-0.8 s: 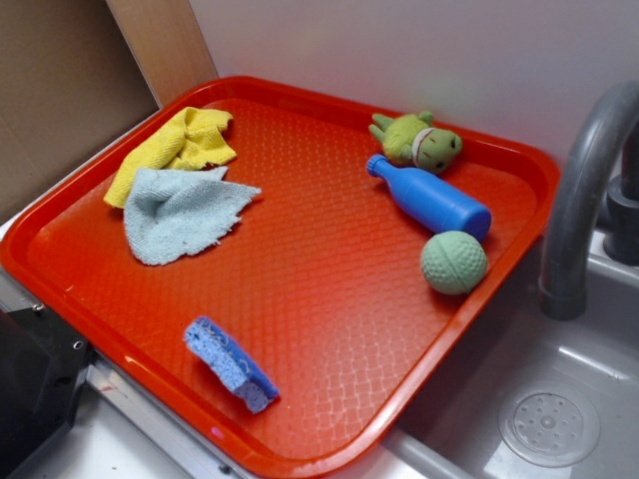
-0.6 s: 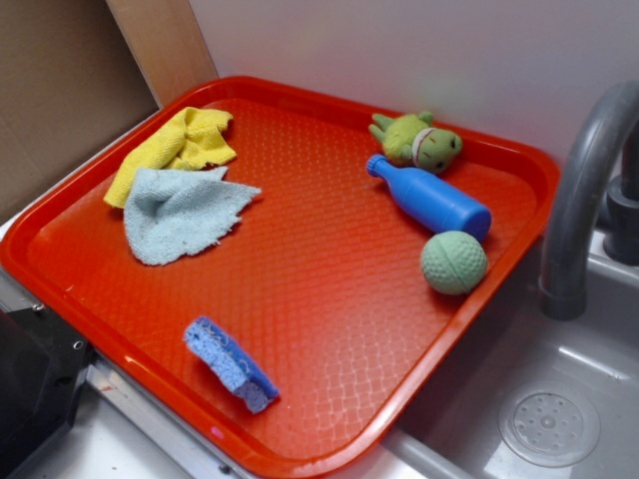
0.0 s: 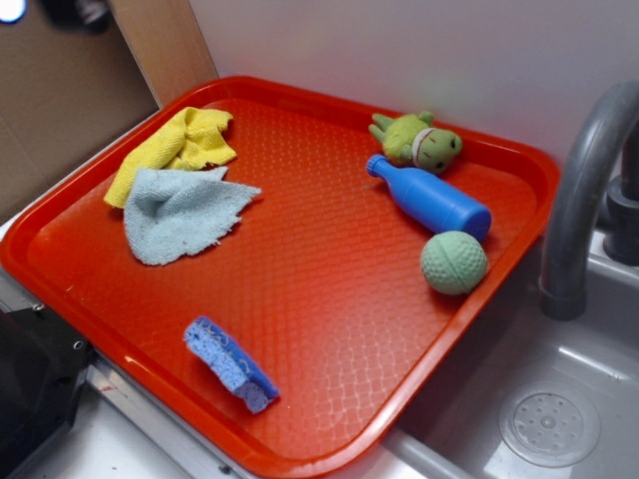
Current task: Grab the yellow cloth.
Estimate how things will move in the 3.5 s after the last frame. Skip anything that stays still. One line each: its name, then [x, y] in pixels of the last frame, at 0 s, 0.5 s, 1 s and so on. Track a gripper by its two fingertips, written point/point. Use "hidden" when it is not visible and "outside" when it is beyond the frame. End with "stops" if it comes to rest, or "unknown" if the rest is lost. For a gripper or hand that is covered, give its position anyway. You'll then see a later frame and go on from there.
yellow cloth: [173, 151] [173, 151] [173, 151] [173, 151] [173, 151] [179, 152] [190, 146] [168, 87]
black robot gripper: [2, 22]/[72, 29] [91, 34]/[173, 39] [99, 33]/[178, 38] [111, 68]/[181, 75] [129, 125]/[195, 130] [163, 140]/[221, 153] [181, 134]/[214, 144] [152, 59]/[177, 64]

